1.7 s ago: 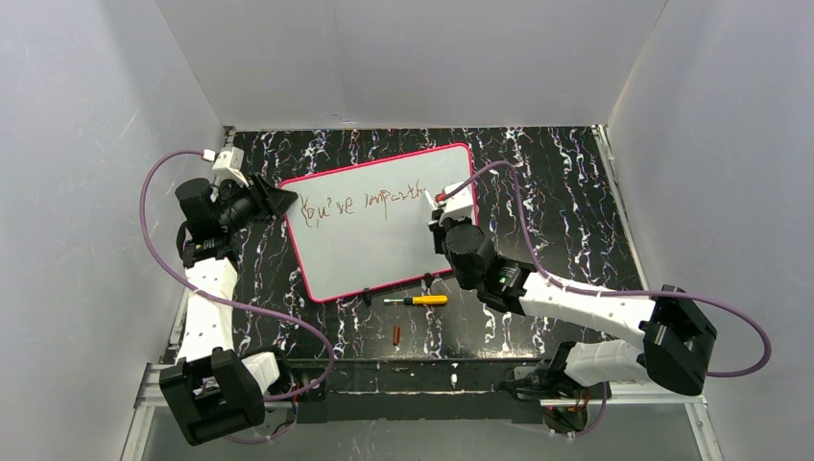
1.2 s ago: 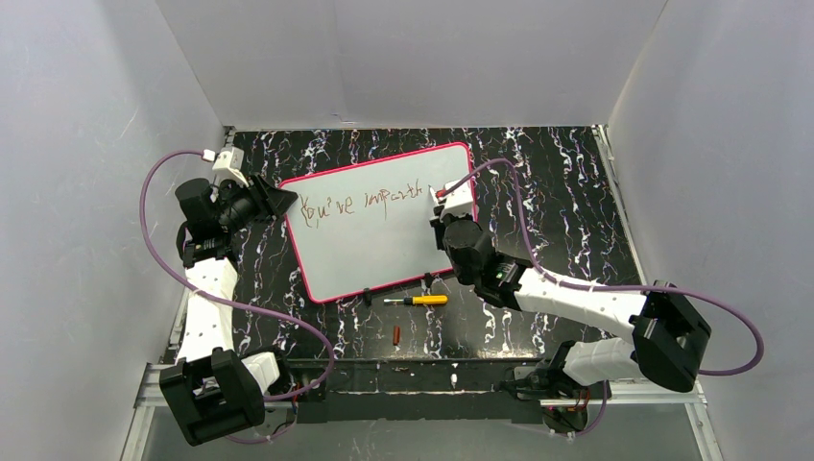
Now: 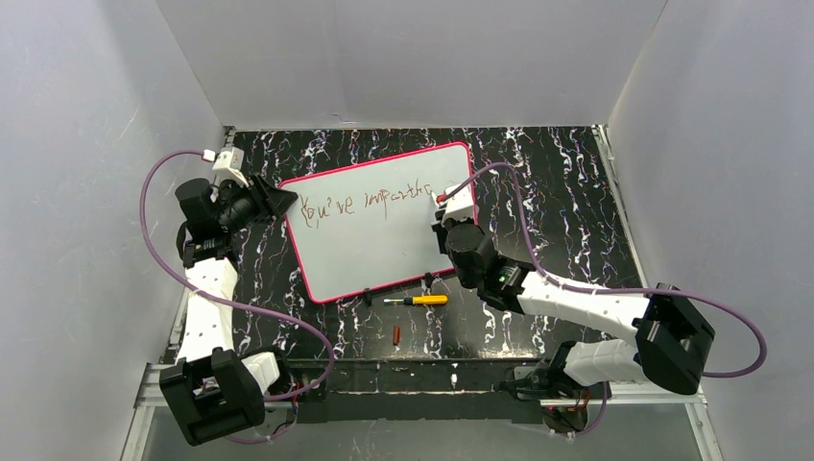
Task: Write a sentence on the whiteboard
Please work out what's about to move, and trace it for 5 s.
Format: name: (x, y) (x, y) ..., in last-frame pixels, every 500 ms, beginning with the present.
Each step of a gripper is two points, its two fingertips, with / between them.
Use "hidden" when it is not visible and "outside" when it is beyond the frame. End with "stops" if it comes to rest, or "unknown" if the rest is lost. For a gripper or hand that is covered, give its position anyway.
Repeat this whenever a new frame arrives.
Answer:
white marker pen: (439, 209) (436, 206) (438, 205) (440, 205) (441, 204) (444, 207) (442, 206) (441, 202) (446, 200) (452, 207) (455, 202)

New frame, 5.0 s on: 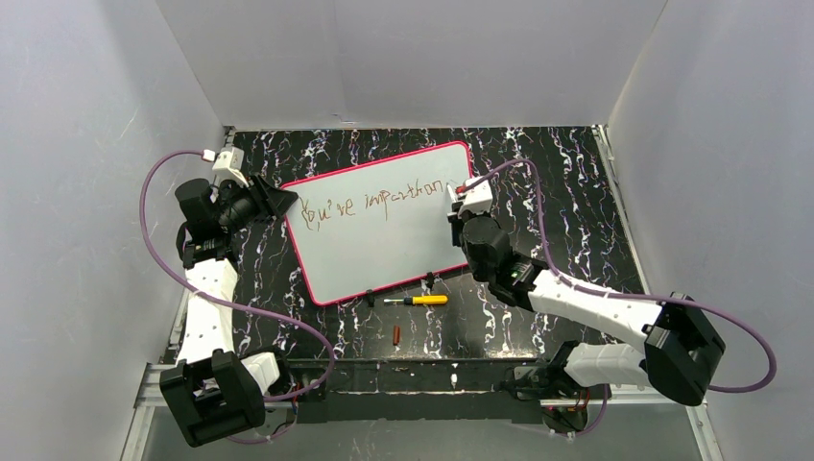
white marker pen: (455, 201) (456, 199) (460, 196) (459, 194) (458, 195) (459, 201) (461, 205) (438, 222) (382, 257) (364, 255) (361, 256)
robot's right gripper: (455, 209)/(459, 209) (453, 208)/(456, 207) (460, 204)/(463, 203) (456, 197)/(459, 196) (458, 204)/(461, 204) (459, 213)/(462, 212) (464, 215)/(467, 214) (436, 218)/(438, 217) (378, 263)/(381, 261) (366, 259)/(369, 257) (363, 260)/(365, 258)

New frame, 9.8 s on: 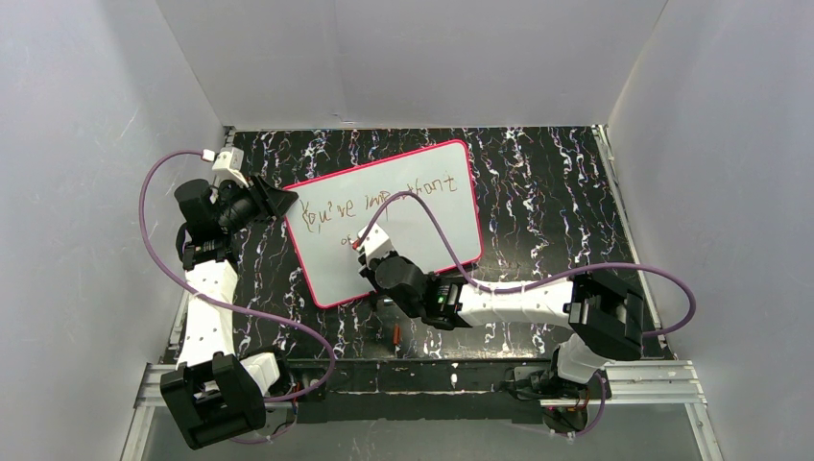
white marker pen: (360, 252) (361, 253) (362, 252) (363, 252) (365, 253) (362, 254) (354, 261) (346, 263) (341, 260) stops
robot's right gripper: (368, 259)/(371, 257) (369, 263)/(372, 261) (371, 257)/(374, 255) (371, 257)/(374, 255) (374, 261)/(376, 259) (374, 256)/(377, 254) (363, 264)/(365, 262) (349, 263)/(351, 261) (350, 264)/(353, 261) (350, 268)/(352, 266) (348, 262)/(350, 260)

